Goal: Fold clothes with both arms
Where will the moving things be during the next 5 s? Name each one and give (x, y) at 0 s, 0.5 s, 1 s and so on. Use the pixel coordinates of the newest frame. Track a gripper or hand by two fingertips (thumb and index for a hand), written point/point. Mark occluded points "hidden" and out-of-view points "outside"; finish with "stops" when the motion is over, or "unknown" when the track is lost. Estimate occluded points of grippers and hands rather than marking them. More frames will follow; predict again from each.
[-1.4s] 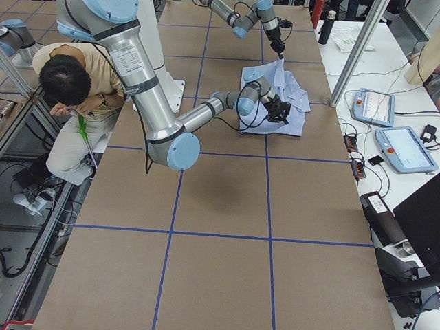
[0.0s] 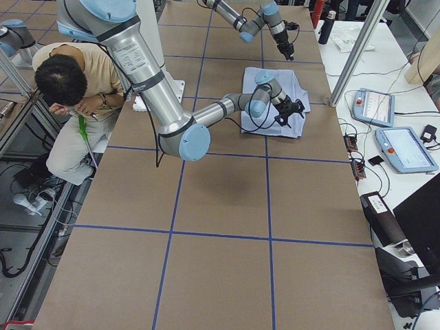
robot's left gripper: (288, 60)/(292, 61) (291, 55)/(294, 55) (288, 51)/(292, 51) stops
robot's right gripper: (302, 120)/(291, 128) (289, 110)/(278, 119) (262, 117)/(252, 126) (254, 123)/(244, 131) (250, 123)/(240, 132) (246, 126)/(237, 134) (246, 127)/(238, 133) (242, 130)/(242, 130) (243, 128)/(243, 128) (243, 127)/(243, 127) (247, 122)/(239, 128)

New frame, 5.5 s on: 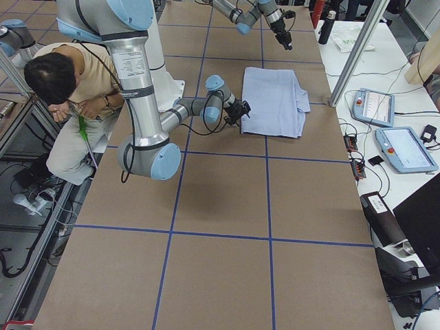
light blue shirt: (274, 102) (274, 102) (274, 103) (273, 103) (272, 104) (257, 106) (233, 110) (223, 111) stops
hand on the left: (69, 112)/(63, 118) (70, 114)/(66, 120) (67, 115)/(65, 121) (56, 114)/(58, 120) (44, 112)/(51, 120) (41, 109)/(47, 116) (55, 108)/(55, 115) (64, 108)/(61, 113) (67, 107)/(63, 110) stops
hand on the right: (78, 106)/(80, 116) (82, 112)/(83, 120) (84, 115)/(84, 122) (83, 115)/(83, 122) (82, 114)/(83, 121) (79, 114)/(80, 120) (73, 107)/(74, 114) (72, 105)/(73, 111) (74, 106)/(75, 112) stops
robot's left gripper: (287, 50)/(291, 50) (287, 50)/(291, 50) (288, 50)/(291, 50) (287, 50)/(291, 50) (287, 50)/(291, 50) (287, 50)/(291, 50) (277, 49)/(280, 49) (255, 55)/(258, 54) (239, 66)/(242, 66) (235, 71)/(238, 72) (235, 72)/(238, 73)
robot's right gripper: (249, 118)/(239, 126) (250, 119)/(240, 126) (250, 121)/(242, 126) (247, 124)/(246, 124) (244, 121)/(243, 121) (222, 114)/(222, 115) (182, 110)/(181, 110) (187, 105)/(178, 111) (218, 96)/(204, 105) (240, 99)/(226, 109) (244, 99)/(230, 109)

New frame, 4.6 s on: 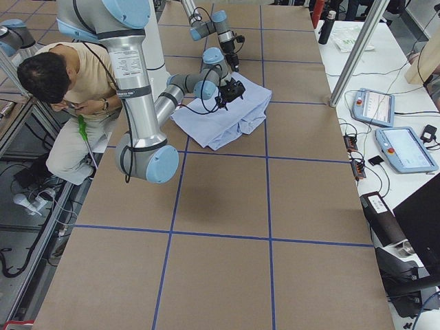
light blue shirt: (223, 111) (223, 111) (223, 111) (223, 111) (225, 110) (234, 106) (243, 102) (252, 98) stops
hand on the left: (68, 106)/(64, 109) (69, 105)/(65, 109) (71, 105)/(66, 108) (71, 104)/(66, 108) (71, 104)/(67, 107) (71, 104)/(66, 108) (71, 104)/(65, 108) (70, 105)/(64, 108) (65, 107)/(60, 111) (61, 110)/(55, 114) (59, 111)/(53, 115)
robot's left gripper: (234, 72)/(238, 72) (235, 71)/(238, 73) (236, 72)/(240, 74) (234, 74)/(237, 75) (233, 75)/(236, 76) (237, 73)/(238, 74) (266, 73)/(266, 73) (291, 75)/(291, 75) (290, 68)/(293, 70) (287, 64)/(289, 66) (286, 64)/(289, 66)
robot's right gripper: (241, 99)/(227, 109) (244, 99)/(230, 109) (244, 100)/(230, 110) (244, 99)/(230, 109) (244, 99)/(230, 110) (244, 99)/(230, 109) (242, 97)/(229, 107) (236, 93)/(223, 103) (217, 96)/(205, 107) (211, 104)/(200, 114) (215, 104)/(205, 113)

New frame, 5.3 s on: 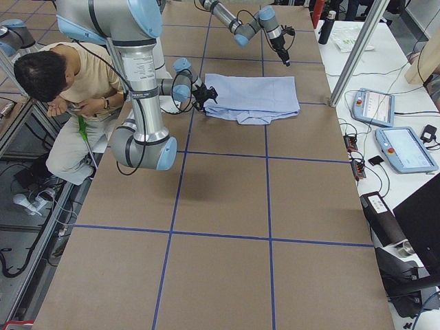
hand on the left: (59, 111)/(53, 115) (63, 109)/(58, 114) (67, 107)/(63, 112) (71, 105)/(68, 110) (72, 105)/(68, 110) (72, 105)/(68, 109) (72, 104)/(68, 109) (72, 104)/(68, 108) (72, 104)/(68, 108) (71, 104)/(67, 108) (65, 107)/(59, 112)
robot's left gripper: (286, 64)/(288, 66) (285, 64)/(288, 66) (285, 64)/(288, 66) (285, 64)/(288, 66) (285, 64)/(288, 66) (284, 63)/(287, 64) (260, 54)/(263, 54) (225, 65)/(228, 65) (209, 74)/(212, 74) (206, 77)/(209, 77) (206, 79)/(208, 79)

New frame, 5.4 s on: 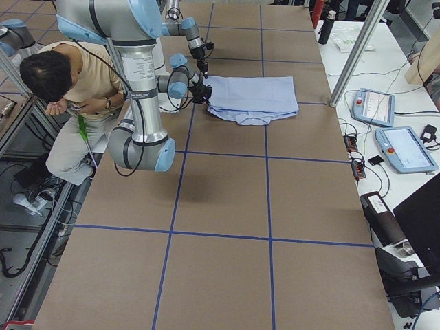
light blue shirt: (251, 98) (248, 97) (245, 96) (250, 97) (255, 98) (259, 97) (263, 97) (269, 96) (272, 96) stops
hand on the left: (60, 110)/(53, 114) (68, 109)/(63, 113) (74, 107)/(72, 113) (76, 105)/(73, 111) (78, 105)/(74, 110) (79, 105)/(75, 110) (79, 105)/(75, 110) stops
robot's left gripper: (207, 79)/(207, 79) (205, 76)/(205, 76) (201, 65)/(201, 65) (222, 59)/(222, 59) (241, 65)/(241, 65) (255, 63)/(255, 63) (263, 59)/(263, 59) (272, 56)/(272, 56) (279, 52)/(280, 52) (285, 58)/(285, 58) (288, 62)/(288, 62)
robot's right gripper: (209, 104)/(209, 105) (209, 104)/(208, 105) (209, 96)/(209, 96) (230, 92)/(230, 92) (247, 93)/(247, 94) (262, 92)/(262, 92) (271, 93)/(271, 93) (281, 92)/(280, 93) (290, 91)/(289, 91) (293, 95)/(293, 95) (297, 97)/(294, 99)

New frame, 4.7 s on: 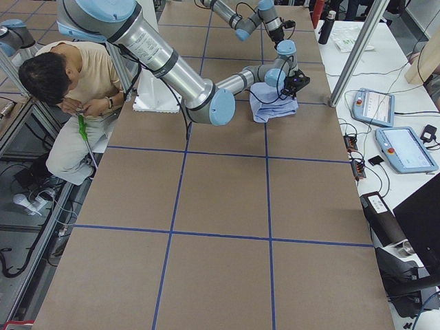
robot's left gripper: (286, 60)/(286, 60) (290, 60)/(291, 60) (295, 54)/(300, 53) (296, 51)/(301, 50) (296, 50)/(301, 50) (295, 50)/(300, 50) (293, 47)/(298, 46) (292, 39)/(295, 38) (290, 31)/(294, 30) stops
robot's right gripper: (294, 97)/(293, 98) (301, 93)/(294, 98) (308, 88)/(295, 98) (287, 96)/(276, 107) (277, 101)/(266, 112) (274, 96)/(264, 108) (276, 85)/(266, 96) (281, 83)/(274, 89) (278, 88)/(278, 88) (281, 95)/(281, 95) (300, 98)/(300, 98)

